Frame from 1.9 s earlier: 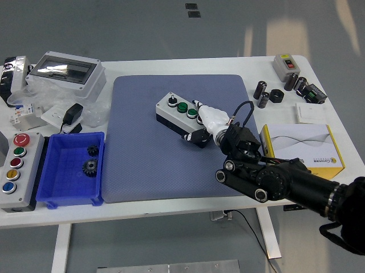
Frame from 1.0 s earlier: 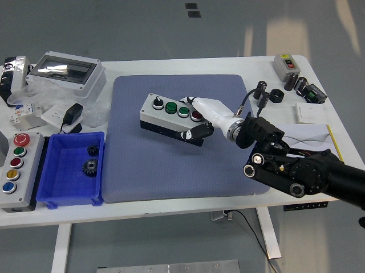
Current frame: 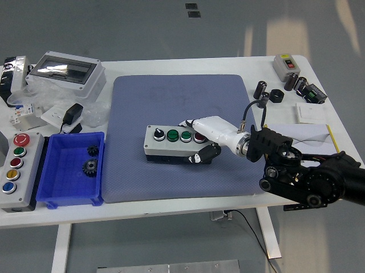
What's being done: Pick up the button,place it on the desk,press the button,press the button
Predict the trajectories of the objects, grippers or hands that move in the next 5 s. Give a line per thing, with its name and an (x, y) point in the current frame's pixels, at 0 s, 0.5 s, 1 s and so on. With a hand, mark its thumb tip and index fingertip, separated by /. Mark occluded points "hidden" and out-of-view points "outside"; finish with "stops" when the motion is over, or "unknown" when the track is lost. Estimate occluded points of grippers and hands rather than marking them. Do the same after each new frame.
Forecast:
grey push-button control box: (179, 144) (183, 146) (186, 145) (183, 143) stops
five-fingered robot hand: (190, 159)/(179, 125) (194, 160)/(183, 127) (194, 156)/(183, 125) (190, 150)/(181, 124) (196, 139)/(187, 114) (210, 112)/(200, 89) (209, 128)/(197, 109) (206, 138)/(193, 125) (202, 142)/(192, 132) (201, 137)/(189, 130) (204, 87)/(192, 72)

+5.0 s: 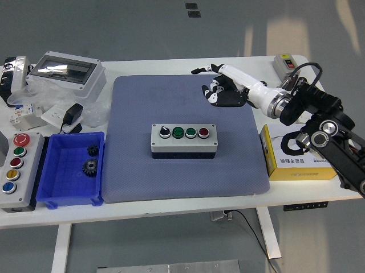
five-fingered robot hand: (204, 87)/(192, 72) (289, 49)/(292, 28) (317, 76)/(323, 49) (310, 89)/(314, 63) (311, 91)/(313, 65) (326, 87)/(329, 59) (346, 83)/(351, 55) (350, 84)/(355, 55) (321, 85)/(322, 57) (313, 87)/(313, 60) (308, 88)/(308, 62)

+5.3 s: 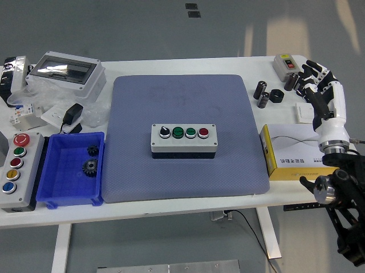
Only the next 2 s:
five-fingered robot hand: (307, 89)/(307, 62) (308, 89)/(309, 63) (309, 91)/(309, 64) (305, 93)/(305, 66) (301, 93)/(301, 66)

